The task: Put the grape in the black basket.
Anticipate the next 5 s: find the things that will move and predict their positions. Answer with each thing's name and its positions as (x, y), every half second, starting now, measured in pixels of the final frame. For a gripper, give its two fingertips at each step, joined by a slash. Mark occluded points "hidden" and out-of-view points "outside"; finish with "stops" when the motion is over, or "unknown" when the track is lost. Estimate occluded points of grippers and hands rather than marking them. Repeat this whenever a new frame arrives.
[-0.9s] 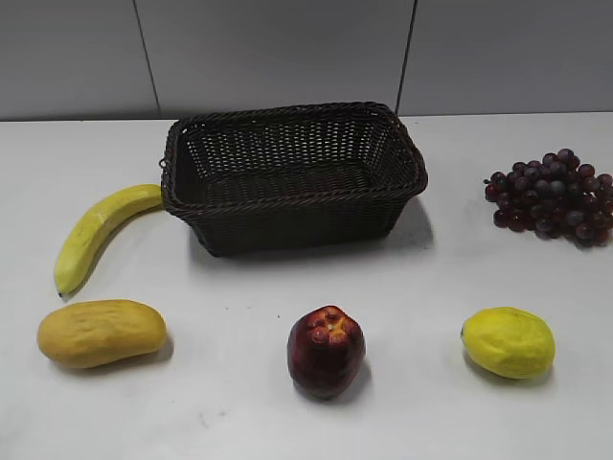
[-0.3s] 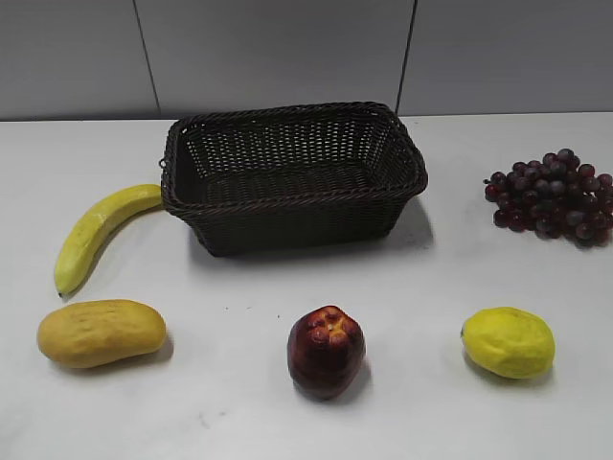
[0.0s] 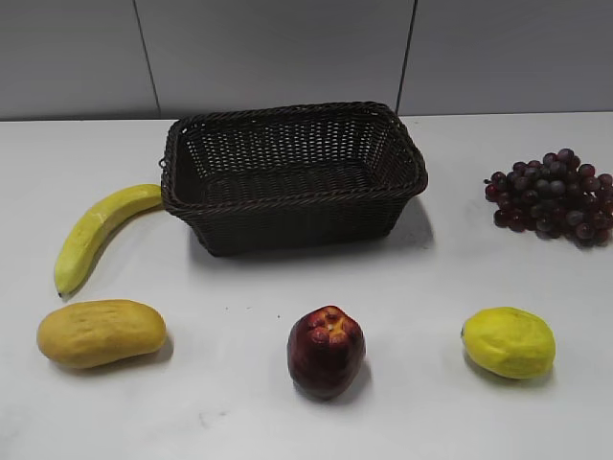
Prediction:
bunch of dark purple grapes: (553, 196) (553, 196) (553, 196) (553, 196) (555, 195) (555, 192) (578, 84) (487, 10) (401, 73) (315, 136) (287, 171)
robot's right gripper: outside outside (580, 130)/outside (543, 156)/(597, 146) (545, 202)/(583, 181) (558, 201)/(573, 193) (583, 65)/(602, 54) outside outside (275, 141)/(283, 126) (267, 177)/(290, 137)

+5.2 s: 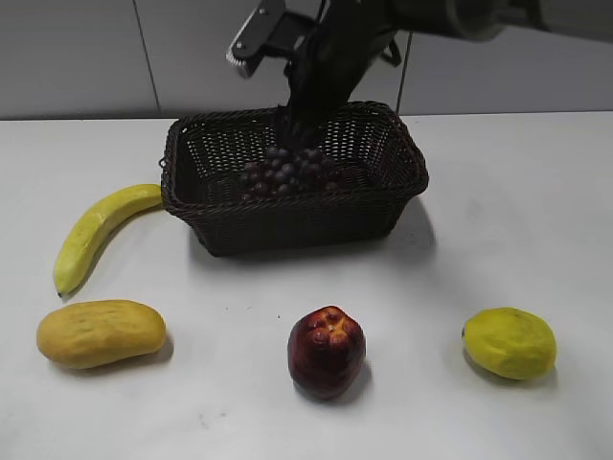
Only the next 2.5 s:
robot's right gripper: (265, 150)/(290, 109) (382, 0)/outside (532, 25)/(584, 23) (562, 85)/outside outside outside

